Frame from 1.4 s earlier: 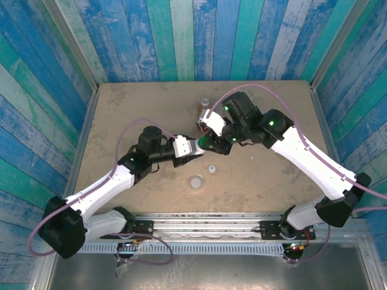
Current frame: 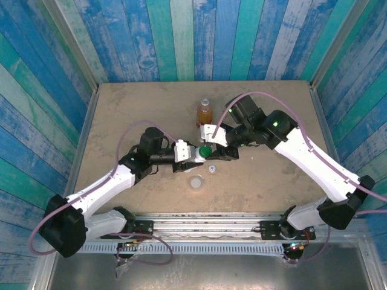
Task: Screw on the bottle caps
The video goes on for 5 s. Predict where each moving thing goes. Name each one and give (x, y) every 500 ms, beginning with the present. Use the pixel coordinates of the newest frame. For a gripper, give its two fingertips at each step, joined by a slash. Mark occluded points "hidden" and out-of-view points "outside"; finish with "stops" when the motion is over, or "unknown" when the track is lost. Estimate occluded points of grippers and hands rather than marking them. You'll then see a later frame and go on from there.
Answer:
white AD drink bottle: (197, 159) (197, 157) (198, 156) (198, 154) (200, 152) (201, 153) (203, 153) (230, 138) (260, 127) (270, 124) (271, 123)
green bottle cap: (205, 151) (205, 149) (205, 146) (205, 143) (204, 137) (205, 137) (207, 137) (234, 123) (265, 113) (274, 109) (275, 109)
robot's left gripper: (201, 150)/(202, 163) (201, 151)/(202, 164) (201, 149)/(202, 162) (201, 142)/(204, 155) (204, 141)/(207, 153) (204, 142)/(207, 154) (201, 136)/(208, 158) (190, 140)/(201, 159) (202, 142)/(212, 161) stops
robot's right gripper: (206, 158)/(205, 145) (205, 157)/(204, 146) (205, 153)/(206, 143) (207, 145)/(216, 132) (202, 141)/(210, 126) (198, 142)/(202, 133) (200, 141)/(204, 133) (225, 126)/(232, 120) (266, 110)/(275, 109) (272, 106)/(281, 106) (268, 107)/(284, 106)

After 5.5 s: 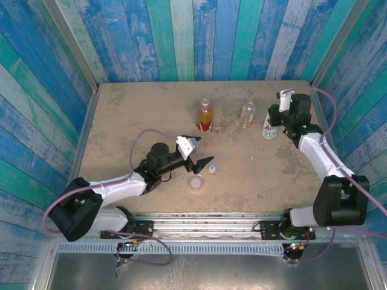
white AD drink bottle: (271, 123) (262, 126) (239, 125) (228, 117) (226, 111) stops
green bottle cap: (275, 109) (268, 111) (242, 110) (229, 101) (228, 95) stops
amber bottle with red label: (205, 116) (205, 116) (205, 116) (205, 116) (205, 116) (205, 116) (205, 116) (205, 116) (205, 120) (201, 136) (197, 153)
robot's left gripper: (201, 139)/(213, 157) (200, 138)/(212, 156) (195, 138)/(208, 154) (193, 138)/(206, 154) (191, 138)/(205, 154) (191, 125)/(206, 139) (197, 101)/(211, 113) (202, 103)/(213, 113) (203, 108)/(211, 115) (195, 125)/(203, 133) (195, 142)/(203, 152)
robot's right gripper: (269, 110)/(280, 108) (264, 112)/(272, 110) (234, 116)/(242, 112) (224, 101)/(231, 98) (220, 99)/(232, 94) (224, 92)/(241, 84) (236, 103)/(256, 95) (243, 114)/(262, 106) (242, 118)/(262, 110) (237, 127)/(257, 120) (227, 140)/(246, 132)

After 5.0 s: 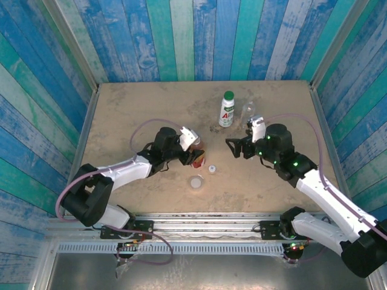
amber bottle with red label: (197, 153) (198, 154) (197, 154) (197, 154) (197, 154) (196, 155) (193, 159) (191, 162) (191, 162) (192, 161) (196, 159)
robot's left gripper: (195, 142)/(203, 152) (193, 143)/(205, 159) (188, 142)/(201, 157) (192, 141)/(203, 155) (194, 142)/(203, 154) (195, 143)/(203, 153) (190, 150)/(198, 160) (189, 151)/(197, 161) (189, 151)/(197, 161) (189, 151)/(197, 161) (195, 147)/(202, 158)
robot's right gripper: (227, 140)/(246, 132) (218, 151)/(237, 142) (218, 150)/(237, 142) (217, 151)/(236, 143) (217, 151)/(236, 144) (215, 155)/(233, 148) (211, 168)/(222, 162) (209, 169)/(217, 165) (209, 168)/(215, 165) (210, 168)/(215, 165) (214, 161)/(219, 158)

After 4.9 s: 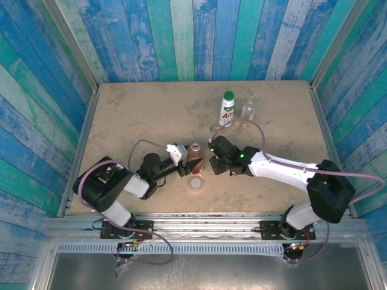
amber bottle with red label: (195, 159) (199, 159) (200, 160) (201, 160) (201, 160) (201, 160) (201, 160) (201, 160) (201, 160) (202, 160) (205, 162)
robot's left gripper: (194, 147)/(201, 158) (198, 148)/(205, 159) (200, 149)/(206, 160) (200, 149)/(207, 160) (200, 149)/(207, 160) (200, 149)/(207, 160) (201, 149)/(207, 161) (201, 149)/(207, 161) (201, 149)/(207, 161) (201, 149)/(207, 161) (204, 150)/(210, 162)
robot's right gripper: (214, 162)/(219, 160) (209, 154)/(215, 150) (201, 147)/(206, 143) (198, 147)/(203, 143) (198, 148)/(203, 144) (198, 148)/(203, 144) (196, 152)/(207, 144) (199, 147)/(207, 141) (202, 145)/(206, 142) (201, 145)/(204, 143) (208, 143)/(218, 136)

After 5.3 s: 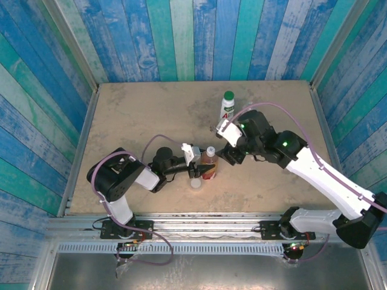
amber bottle with red label: (209, 164) (211, 172) (211, 175) (211, 175) (211, 175) (211, 175) (212, 173) stops
small white bottle cap: (210, 150) (213, 160) (213, 162) (213, 163) (213, 163) (213, 163) (214, 161) (215, 159) stops
robot's left gripper: (210, 153)/(214, 165) (215, 162)/(217, 175) (213, 164)/(216, 178) (213, 164)/(216, 178) (213, 165)/(215, 178) (213, 164)/(215, 178) (213, 161)/(217, 174) (214, 159)/(218, 172) (215, 159)/(219, 172) (214, 158)/(218, 170) (215, 161)/(218, 174)
robot's right gripper: (217, 153)/(226, 137) (218, 164)/(220, 149) (215, 168)/(216, 157) (213, 165)/(213, 158) (212, 166)/(212, 159) (211, 166)/(212, 159) (212, 161)/(215, 156) (213, 157)/(218, 154) (213, 157)/(219, 154) (213, 161)/(224, 155) (221, 161)/(228, 148)

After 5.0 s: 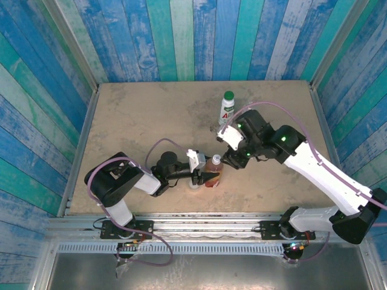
robot's right gripper: (221, 160)/(228, 148) (219, 167)/(219, 156) (218, 165)/(217, 157) (218, 164)/(217, 157) (218, 163)/(218, 157) (217, 161)/(222, 157) (216, 161)/(227, 155) (225, 166)/(232, 150) (220, 167)/(221, 155) (218, 165)/(218, 158) (218, 164)/(219, 158)

